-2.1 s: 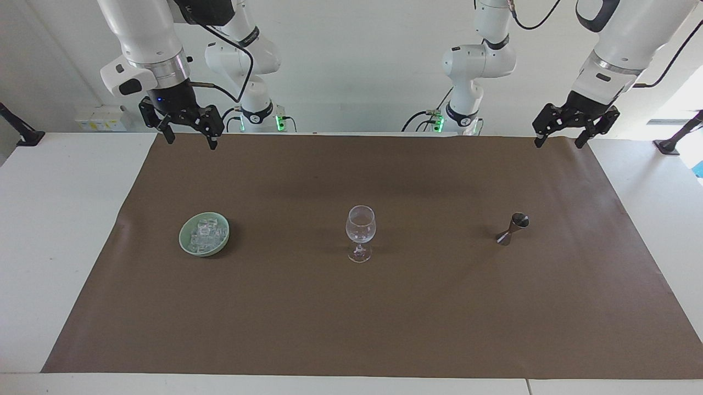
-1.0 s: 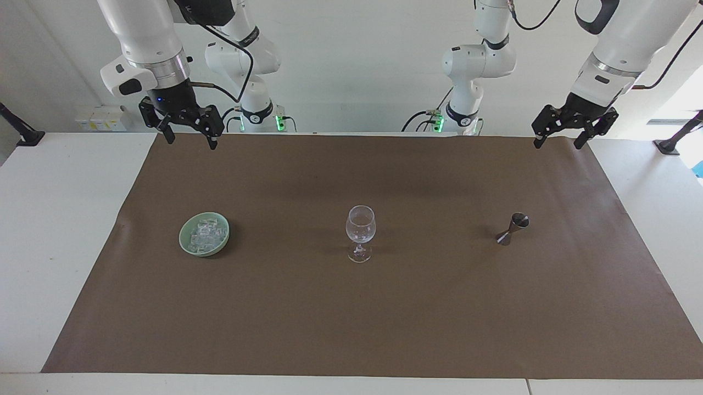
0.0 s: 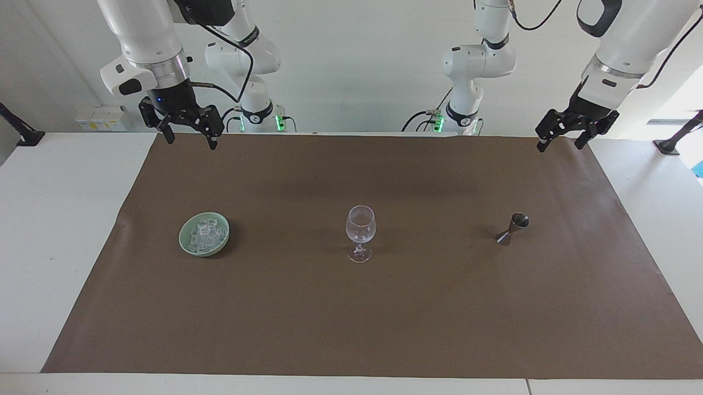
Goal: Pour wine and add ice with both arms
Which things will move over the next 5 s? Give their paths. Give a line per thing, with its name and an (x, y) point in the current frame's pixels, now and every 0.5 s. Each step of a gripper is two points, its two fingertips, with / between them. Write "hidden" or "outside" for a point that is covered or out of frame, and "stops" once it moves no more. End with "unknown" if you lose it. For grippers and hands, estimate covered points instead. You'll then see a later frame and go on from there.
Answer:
robot's left gripper: (543, 149)/(577, 145) (557, 150)/(582, 142) (562, 164)/(567, 145) (569, 183)/(558, 159) (563, 200)/(544, 176) (559, 210)/(534, 187) (548, 220)/(524, 197) (540, 231)/(515, 210) (528, 240)/(502, 220) (525, 241)/(500, 222) (520, 241)/(502, 227)

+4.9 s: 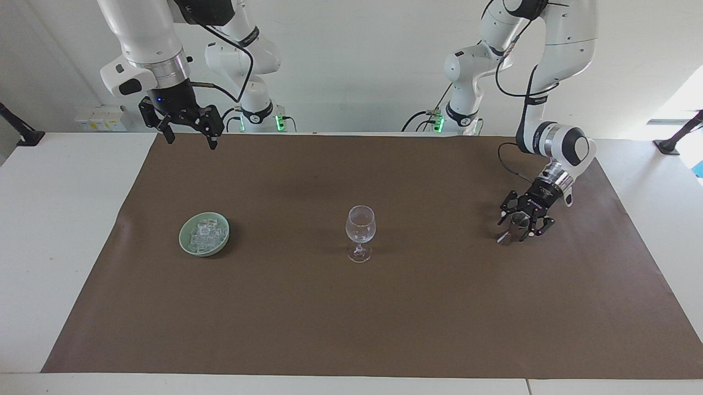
metal jigger: (512, 229) (512, 229) (512, 229) (513, 230) (508, 232) (494, 234) (469, 233) (434, 224) (406, 219) (393, 219) (391, 221)
robot's left gripper: (522, 241)/(501, 226) (516, 240)/(504, 231) (513, 238)/(507, 233) (517, 239)/(510, 235) (510, 243)/(504, 238) (498, 246)/(491, 241) (471, 244)/(464, 239) (435, 236)/(428, 231) (409, 231)/(402, 227) (396, 231)/(389, 227) (392, 233)/(386, 229)

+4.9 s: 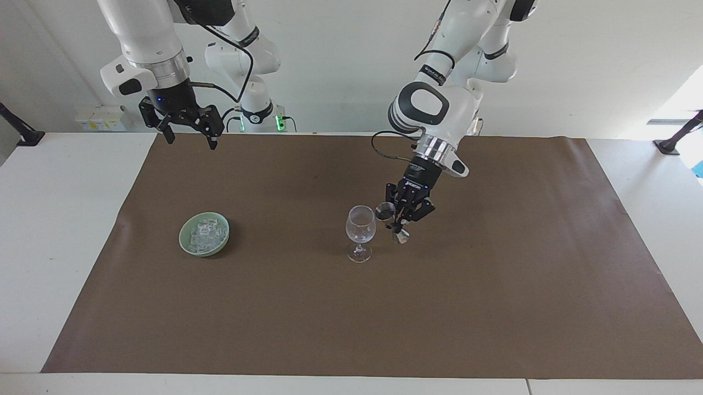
robot's left gripper: (396, 233)/(389, 230) (388, 230)/(382, 227) (388, 231)/(383, 228) (387, 229)/(382, 226) stops

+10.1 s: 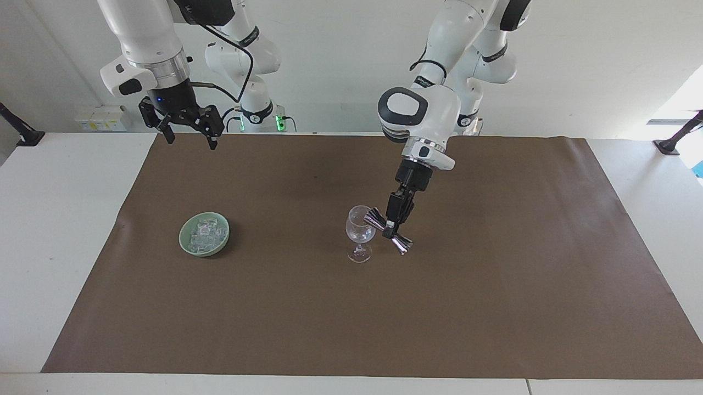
metal jigger: (389, 232) (389, 232) (390, 228) (397, 224) (407, 228) (436, 229) (471, 223) (501, 220) (520, 221) (521, 226) (515, 228)
robot's left gripper: (388, 239)/(390, 239) (388, 239)/(390, 239) (389, 235)/(390, 235) (397, 232)/(395, 231) (409, 239)/(403, 236) (440, 242)/(432, 238) (472, 235)/(465, 230) (502, 231)/(494, 226) (520, 234)/(513, 229) (520, 238)/(514, 234) (515, 239)/(509, 234)
robot's right gripper: (173, 141)/(212, 146) (173, 141)/(212, 146) (173, 141)/(212, 146) (173, 141)/(212, 146) (173, 141)/(212, 146) (173, 141)/(212, 146) (173, 141)/(212, 146) (173, 141)/(212, 146) (173, 139)/(212, 145) (174, 164)/(213, 169) (183, 203)/(220, 206)

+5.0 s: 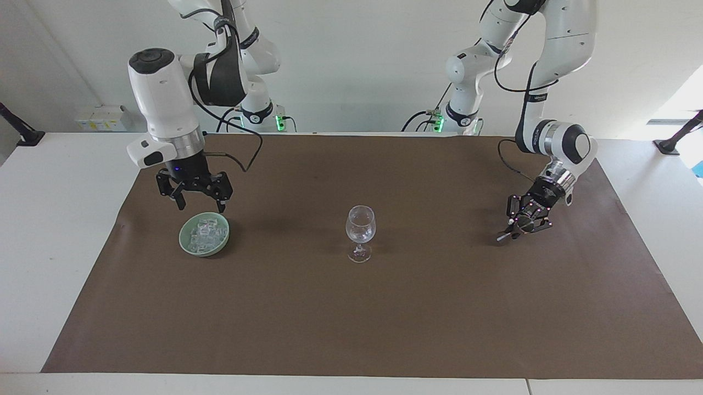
clear ice cube: (204, 229) (204, 229) (204, 229) (204, 229) (204, 229) (205, 221) (228, 200) (269, 189) (313, 179) (334, 178) (345, 178)
robot's left gripper: (515, 239)/(509, 234) (515, 240)/(509, 235) (511, 240)/(505, 236) (508, 240)/(501, 235) (505, 240)/(499, 235) (505, 240)/(499, 235) (507, 241)/(497, 234) (511, 243)/(494, 230) (517, 240)/(494, 219) (537, 232)/(518, 210) (560, 222)/(548, 200)
robot's right gripper: (184, 207)/(221, 209) (181, 229)/(214, 231) (190, 229)/(220, 230) (197, 231)/(211, 231) (200, 231)/(209, 231) (200, 223)/(210, 223) (223, 197)/(233, 198) (270, 185)/(280, 185) (309, 179)/(318, 179) (332, 176)/(340, 176) (341, 176)/(349, 176)

